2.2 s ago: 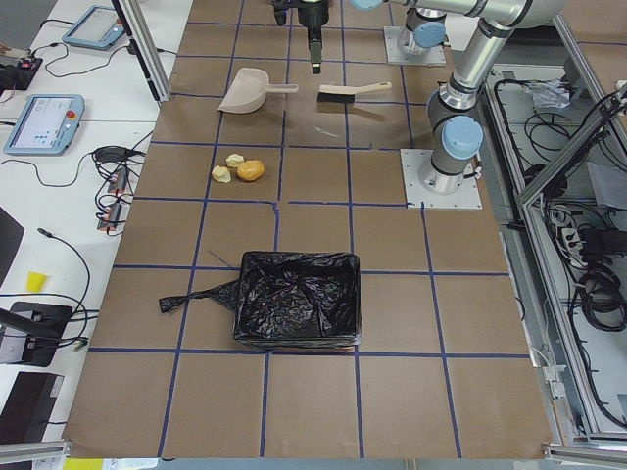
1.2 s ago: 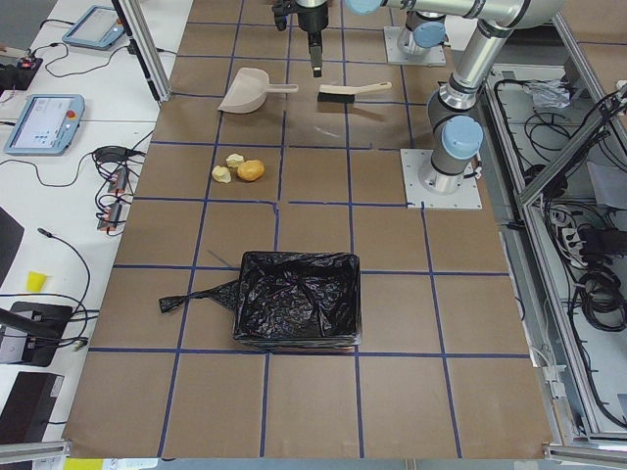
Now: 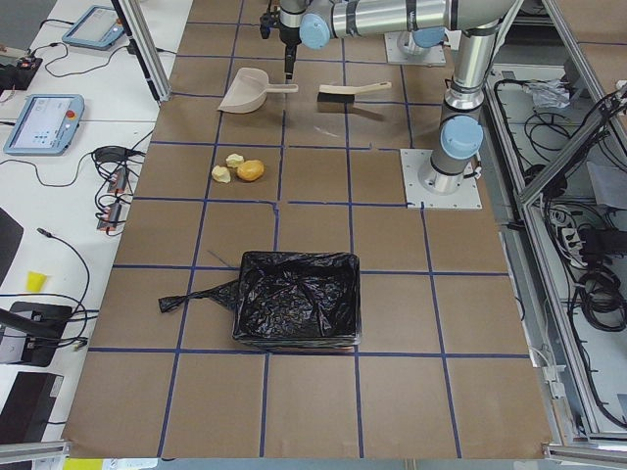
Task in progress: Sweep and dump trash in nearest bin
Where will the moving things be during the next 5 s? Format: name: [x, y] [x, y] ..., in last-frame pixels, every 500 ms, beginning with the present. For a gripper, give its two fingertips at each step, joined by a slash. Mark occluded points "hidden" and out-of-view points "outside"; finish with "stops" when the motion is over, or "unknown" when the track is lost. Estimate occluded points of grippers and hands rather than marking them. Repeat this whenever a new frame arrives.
beige dustpan: [250, 91] [250, 91] [250, 91] [250, 91] [246, 90] [241, 89] [236, 88] [233, 106] [231, 124] [235, 147] [240, 169]
robot's left gripper: [289, 80]/[292, 62] [288, 87]/[292, 70] [286, 91]/[290, 75] [287, 95]/[292, 80] [287, 96]/[292, 85] [287, 92]/[289, 87] [278, 93]/[280, 87] [269, 107]/[274, 101] [270, 140]/[276, 134] [272, 177]/[280, 172] [267, 200]/[277, 196]
robot's right gripper: outside outside outside outside outside outside outside [294, 8]/outside [310, 34]/[314, 21] [336, 55]/[337, 43] [353, 62]/[352, 50]

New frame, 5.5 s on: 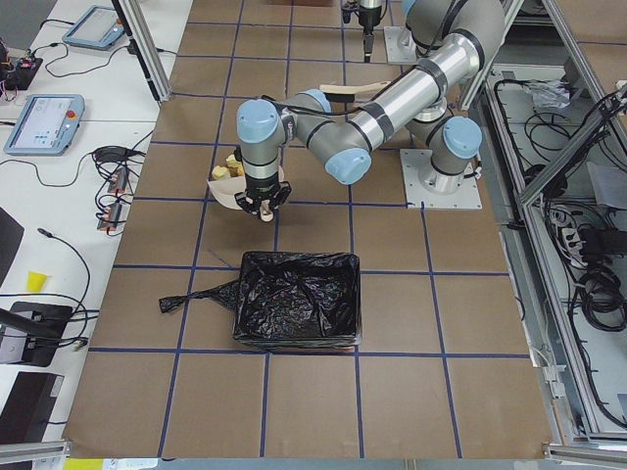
beige dustpan: [245, 191] [245, 196] [244, 201] [244, 205] [245, 206] [245, 204] stops
robot's left gripper: [260, 217]/[271, 214] [252, 233]/[263, 230] [248, 237]/[259, 234] [252, 239]/[263, 236] [252, 240]/[262, 237] [252, 238]/[263, 236] [249, 233]/[260, 231] stops
robot's right gripper: [365, 64]/[364, 53] [363, 71]/[363, 60] [361, 78]/[362, 66] [362, 80]/[363, 67] [361, 85]/[363, 72] [363, 92]/[365, 78] [367, 94]/[369, 80] [370, 98]/[372, 84] [371, 100]/[371, 86] [370, 100]/[371, 88] [369, 97]/[369, 93]

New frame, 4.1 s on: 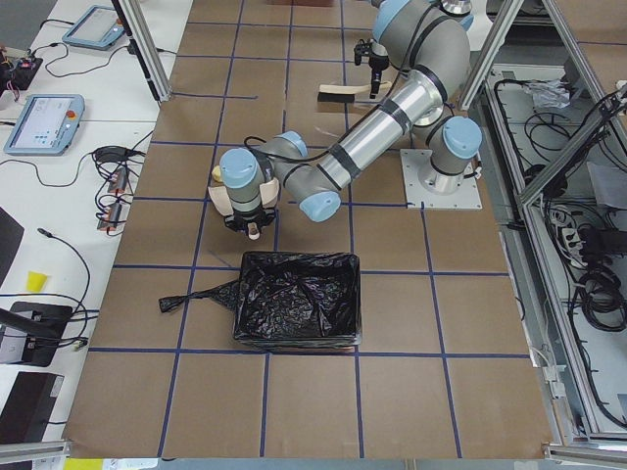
hand brush with black bristles: [348, 92] [347, 92] [346, 92] [339, 93] [317, 96] [296, 100] [279, 108] [261, 115] [250, 123] [244, 132] [241, 137]
robot's right gripper: [370, 100]/[371, 87] [370, 99]/[370, 89] [369, 97]/[369, 93] [364, 96]/[364, 92] [343, 101]/[344, 97] [313, 101]/[314, 97] [294, 111]/[295, 106] [283, 120]/[285, 115] [275, 131]/[276, 127] [269, 138]/[271, 133] [266, 144]/[267, 139]

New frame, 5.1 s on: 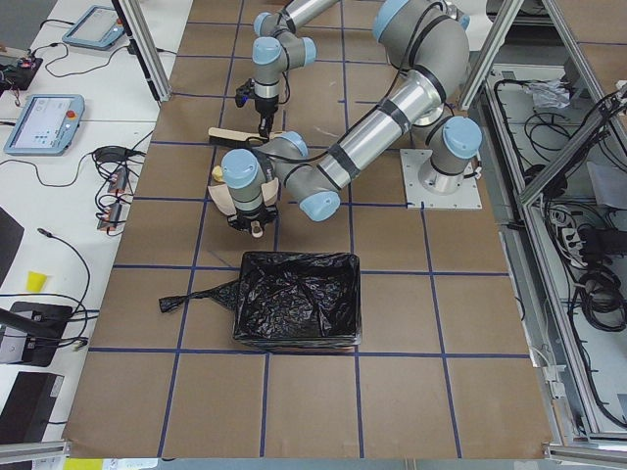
robot's right gripper: [265, 144]/[267, 140] [268, 148]/[269, 143] [270, 152]/[272, 147] [275, 159]/[276, 154] [281, 168]/[282, 163] [290, 173]/[291, 169] [293, 173]/[295, 170] [276, 157]/[278, 153] [274, 149]/[276, 145] [280, 145]/[281, 141] [277, 144]/[277, 139]

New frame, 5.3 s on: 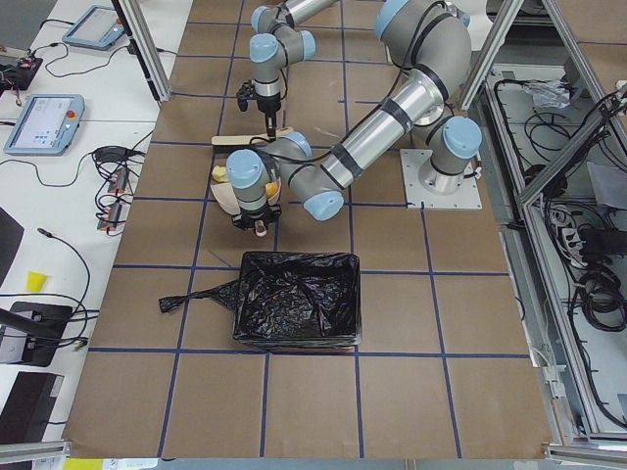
beige dustpan: [248, 198] [248, 198] [248, 198] [248, 198] [248, 198] [248, 198] [248, 198] [247, 196] [246, 194] [243, 191] [237, 189]
hand brush with black bristles: [245, 142] [243, 146] [242, 149] [241, 152] [241, 155] [245, 157] [249, 160] [239, 143] [228, 126] [222, 109] [228, 95]
robot's right gripper: [273, 143]/[273, 139] [271, 146]/[271, 142] [270, 148]/[270, 143] [268, 153]/[267, 148] [270, 155]/[269, 151] [278, 161]/[277, 157] [279, 162]/[278, 158] [265, 152]/[264, 148] [250, 135]/[250, 131] [247, 114]/[248, 110] [256, 97]/[257, 92]

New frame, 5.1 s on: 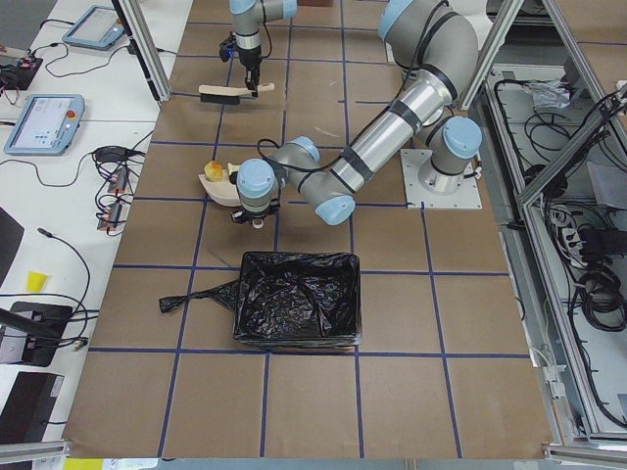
beige dustpan: [236, 189] [230, 191] [224, 193] [246, 217] [275, 247] [303, 276] [319, 288] [335, 299] [342, 304] stops
hand brush with black bristles: [229, 93] [258, 76] [287, 59] [303, 65] [315, 77] [326, 87] stops
orange-brown potato: hidden hidden [241, 180] [264, 204] [292, 233] [319, 261] [330, 270] [342, 279] [340, 279] [316, 280] [293, 285]
yellow-orange bread chunk: [214, 171] [203, 177] [193, 182] [213, 212] [240, 247] [266, 281] [281, 295] [297, 309] [304, 314] [296, 316] [287, 317]
pale yellow food chunk: [236, 171] [227, 176] [217, 180] [237, 206] [263, 238] [288, 267] [303, 280] [318, 294] [324, 298] stops
robot's left gripper: [251, 222]/[261, 219] [249, 222]/[258, 218] [257, 230]/[266, 224] [277, 247]/[286, 239] [321, 277]/[327, 267] [373, 305]/[377, 294] [392, 312]/[395, 300] [401, 316]/[404, 304] [409, 324]/[412, 311] [405, 319]/[409, 307] [409, 324]/[413, 311]
robot's right gripper: [257, 95]/[259, 90] [278, 75]/[279, 70] [310, 60]/[310, 56] [332, 65]/[331, 60] [342, 77]/[341, 73] [350, 88]/[349, 84] stops

